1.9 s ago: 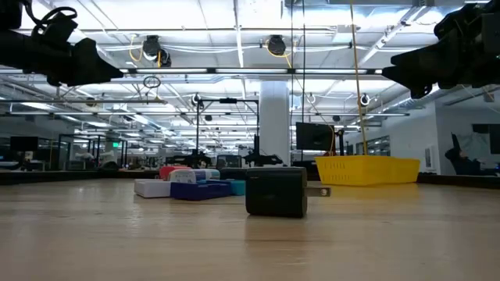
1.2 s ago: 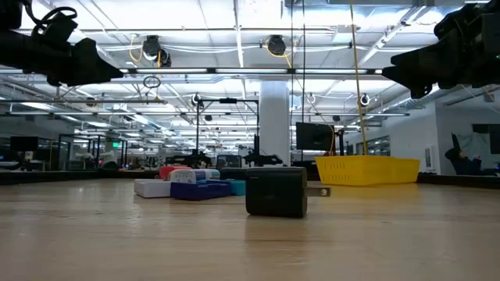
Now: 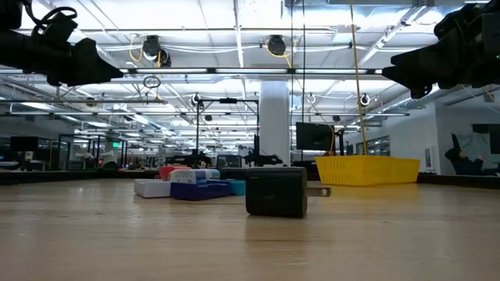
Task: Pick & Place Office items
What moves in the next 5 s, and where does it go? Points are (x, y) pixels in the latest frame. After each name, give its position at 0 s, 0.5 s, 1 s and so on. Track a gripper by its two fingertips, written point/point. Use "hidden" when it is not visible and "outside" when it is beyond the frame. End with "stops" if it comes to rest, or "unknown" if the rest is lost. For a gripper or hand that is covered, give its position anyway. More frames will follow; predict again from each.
red plug adapter: (175, 173) (175, 173) (175, 173) (175, 173) (175, 173) (175, 173) (175, 173) (174, 173) (181, 168) (213, 131) (246, 92)
robot's left gripper: (111, 78)/(123, 74) (111, 78)/(123, 74) (113, 69)/(124, 60) (116, 72)/(126, 59) (158, 102)/(163, 83) (177, 144)/(188, 136) (170, 167)/(184, 160) (165, 185)/(178, 186) (177, 178)/(179, 182) (222, 127)/(219, 135) (257, 82)/(253, 95)
robot's right gripper: (391, 66)/(382, 76) (391, 66)/(382, 76) (391, 66)/(383, 76) (391, 66)/(382, 76) (391, 66)/(382, 76) (391, 66)/(382, 76) (391, 66)/(382, 76) (391, 66)/(382, 77) (391, 66)/(383, 77) (392, 63)/(383, 74) (390, 32)/(382, 53)

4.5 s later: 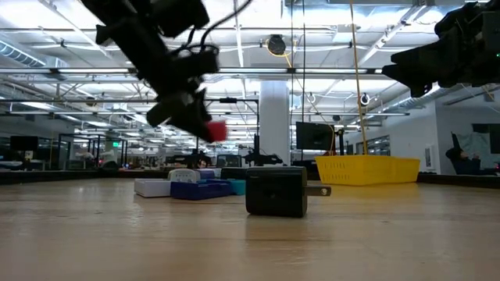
red plug adapter: (213, 131) (246, 92) (256, 79) (255, 75) (253, 72) (252, 70) (252, 70) (254, 71) (266, 71) (318, 74) (337, 86)
robot's left gripper: (222, 127)/(219, 135) (257, 82)/(253, 95) (259, 74)/(256, 88) (257, 70)/(255, 84) (253, 67)/(251, 82) (255, 64)/(253, 79) (253, 65)/(252, 79) (253, 65)/(252, 80) (262, 41)/(262, 54) (231, 43)/(219, 38) (193, 78)/(183, 68)
robot's right gripper: (392, 63)/(383, 74) (390, 32)/(382, 53) (357, 87)/(359, 105) (289, 63)/(288, 79) (257, 66)/(262, 89) (256, 59)/(264, 85) (247, 63)/(256, 86) (248, 67)/(253, 80) (267, 64)/(270, 75) (317, 71)/(320, 81) (334, 81)/(337, 90)

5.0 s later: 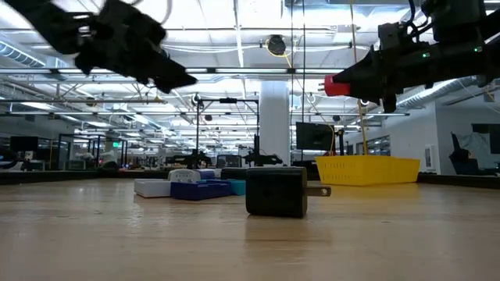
red plug adapter: (337, 86) (345, 100) (364, 124) (378, 131) (388, 133) (393, 140) (397, 148) (399, 152) hidden hidden hidden
robot's left gripper: (193, 78)/(183, 68) (151, 52)/(135, 34) (143, 70)/(133, 54) stops
robot's right gripper: (334, 81)/(337, 90) (338, 93)/(344, 100) (362, 127)/(372, 128) (376, 133)/(387, 133) (391, 140)/(401, 140) (386, 139)/(396, 138) (391, 149)/(401, 149) (389, 153)/(409, 152) (373, 136)/(393, 139) (343, 66)/(335, 83) (364, 54)/(347, 67)

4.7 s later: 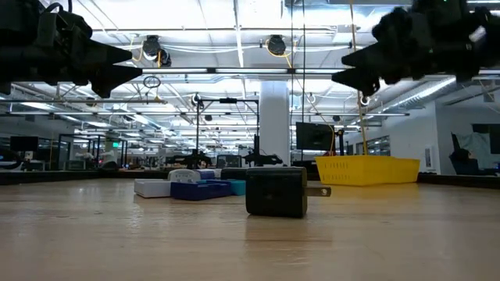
lilac charger: (205, 175) (205, 175) (205, 175) (205, 175) (205, 175) (205, 175) (205, 175) (205, 175) (205, 175) (196, 175) (195, 175)
green and white charger: (183, 176) (183, 176) (183, 176) (183, 176) (183, 176) (183, 176) (183, 176) (183, 176) (183, 176) (181, 176) (171, 176)
flat white box: (155, 188) (155, 188) (155, 188) (155, 188) (155, 188) (155, 188) (155, 188) (155, 188) (155, 188) (155, 188) (138, 188)
robot's left gripper: (143, 71)/(133, 56) (143, 71)/(133, 56) (143, 71)/(133, 56) (143, 69)/(133, 55) (142, 58)/(132, 39) (142, 55)/(132, 28) (157, 107)/(156, 84) (199, 152)/(214, 145) (198, 167)/(218, 167) (178, 177)/(200, 178) (184, 175)/(188, 186)
robot's right gripper: (340, 64)/(332, 79) (383, 61)/(361, 73) (408, 30)/(388, 50) (410, 47)/(386, 66) (408, 59)/(384, 76) (408, 59)/(384, 76) (400, 61)/(380, 77) (401, 66)/(380, 81) (401, 67)/(380, 82) stops

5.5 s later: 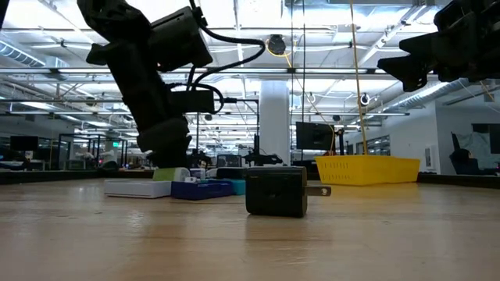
lilac charger: (195, 175) (196, 173) (210, 158) (242, 121) (273, 84) (300, 80) (327, 76) (324, 77) (327, 80) (331, 81) (347, 77)
robot's left gripper: (191, 181)/(194, 190) (202, 180)/(205, 183) (207, 163)/(208, 169) (248, 75)/(251, 83) (275, 77)/(278, 88) (317, 69)/(319, 84) (324, 65)/(327, 80) (318, 65)/(321, 79) (318, 70)/(324, 85) (314, 54)/(328, 76) (300, 57)/(305, 58)
robot's right gripper: (401, 70)/(380, 85) (401, 70)/(380, 85) (400, 77)/(380, 93) (385, 85)/(370, 101) (364, 88)/(353, 107) (338, 75)/(330, 100) (313, 56)/(305, 86) (309, 65)/(303, 89) (310, 72)/(305, 86) (316, 76)/(311, 87) (335, 70)/(331, 81)

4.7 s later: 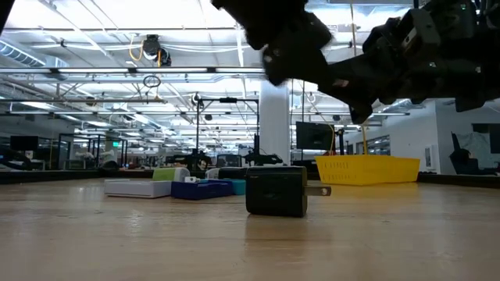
lilac charger: (335, 79) (355, 76) (358, 77) (359, 73) (346, 78) (350, 96) (374, 131) (378, 152) hidden hidden hidden
robot's left gripper: (319, 62)/(329, 79) (264, 47)/(267, 42) (168, 69)/(166, 61) (134, 75)/(127, 65) (126, 83)/(117, 70) (124, 92)/(116, 78) stops
robot's right gripper: (322, 75)/(317, 87) (342, 72)/(338, 82) (346, 75)/(343, 84) (348, 75)/(345, 85) (334, 91)/(335, 97) (343, 102)/(348, 104) (369, 138)/(376, 137) (373, 156)/(380, 155) (376, 157)/(384, 154) (373, 155)/(382, 152) (350, 145)/(357, 143)

